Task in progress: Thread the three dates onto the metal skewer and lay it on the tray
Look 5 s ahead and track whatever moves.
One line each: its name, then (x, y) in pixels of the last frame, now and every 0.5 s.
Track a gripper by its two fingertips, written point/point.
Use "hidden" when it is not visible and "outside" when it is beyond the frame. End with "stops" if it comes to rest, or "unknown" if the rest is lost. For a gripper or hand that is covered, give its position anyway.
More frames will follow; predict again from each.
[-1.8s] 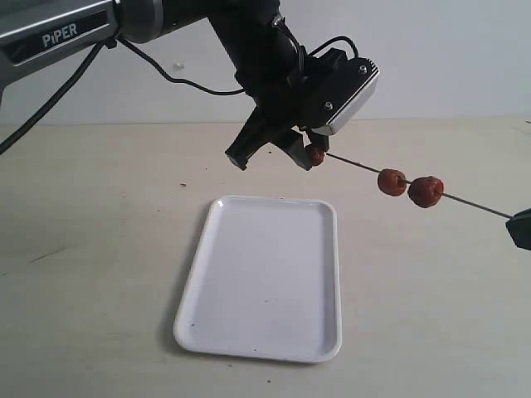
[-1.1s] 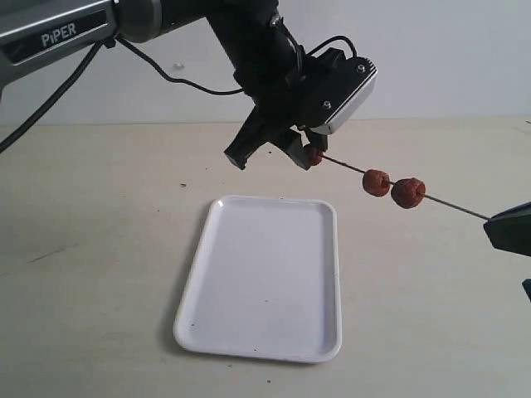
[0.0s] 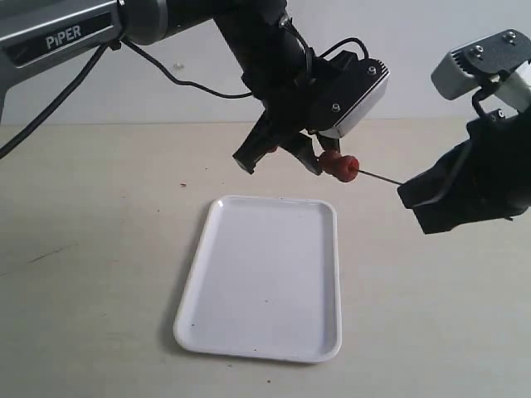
small dark red date: (272, 144) hidden (286, 151) (293, 156) (291, 155) (292, 153) (294, 152) (301, 155) (315, 160) (329, 164) (337, 158)
medium red date: (330, 163) (338, 158) (351, 171) (360, 176) (367, 177) (369, 176) (369, 174) (361, 176) (352, 174) (352, 172) (356, 165)
large red date: (345, 168) (356, 164) (371, 174) (382, 179) (392, 181) (395, 180) (395, 178) (385, 180) (375, 177) (373, 175) (377, 169)
thin metal skewer: (357, 170) (363, 163) (376, 172) (385, 177) (393, 178) (396, 177) (396, 174) (386, 177) (378, 175) (379, 173) (383, 167)
robot's left gripper: (337, 153)/(318, 173) (335, 153)/(315, 173) (337, 140)/(316, 161) (297, 107)/(282, 130) (274, 121)/(261, 143) (284, 139)/(272, 161) (288, 148)/(284, 156) (297, 148)/(292, 156) (319, 159)/(315, 166) (328, 142)/(315, 171) (308, 97)/(298, 129)
robot's right gripper: (403, 199)/(405, 198) (409, 184)/(410, 183) (424, 197)/(425, 196) (439, 202)/(441, 201) (458, 206)/(460, 205) (458, 206)/(460, 205) (458, 205)/(460, 204) (449, 209)/(450, 208) (425, 196)/(426, 195) (426, 194)/(427, 193) (438, 197)/(439, 196)

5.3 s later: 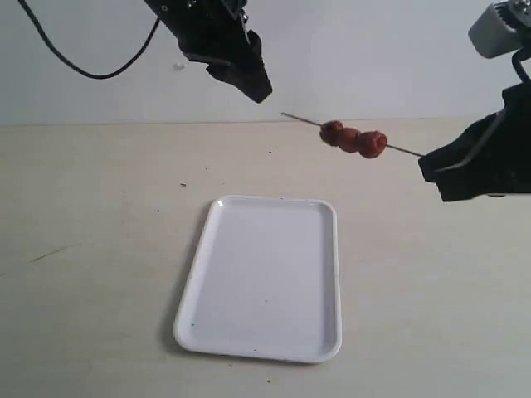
small dark red date: (332, 133) (318, 166) (305, 199) (297, 204) (291, 206) hidden hidden hidden hidden (265, 226) (265, 226)
medium red date: (350, 140) (334, 174) (317, 209) (306, 215) (296, 217) hidden hidden hidden hidden hidden (271, 240)
large red date: (372, 144) (352, 181) (332, 217) (316, 225) (301, 228) hidden hidden hidden hidden hidden (274, 258)
thin metal skewer: (377, 143) (357, 181) (337, 220) (320, 230) (303, 235) (297, 247) (296, 264) (284, 271) (277, 277) stops
robot's left gripper: (253, 82)/(269, 97) (219, 113)/(220, 114) (83, 92)/(83, 93) outside outside outside outside outside outside outside (10, 138)/(11, 138)
robot's right gripper: (425, 173)/(427, 172) (399, 191)/(401, 190) (361, 262)/(362, 262) (402, 207)/(404, 207) (329, 257)/(331, 257) (271, 271)/(273, 271) (258, 287)/(296, 286) (240, 277)/(296, 271) (246, 263)/(303, 261) (341, 189)/(342, 189) (413, 207)/(414, 206)

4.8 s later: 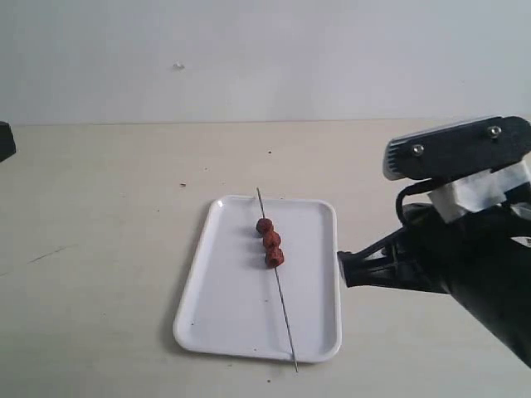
robot's left gripper: (10, 139)/(11, 139) (10, 138)/(11, 138) outside outside outside outside stops
robot's right gripper: (406, 211)/(407, 211) (414, 207)/(414, 206) (414, 206)/(414, 206) (414, 206)/(415, 206) (414, 206)/(415, 206) (414, 206)/(415, 206) (490, 176)/(491, 175) outside outside outside outside

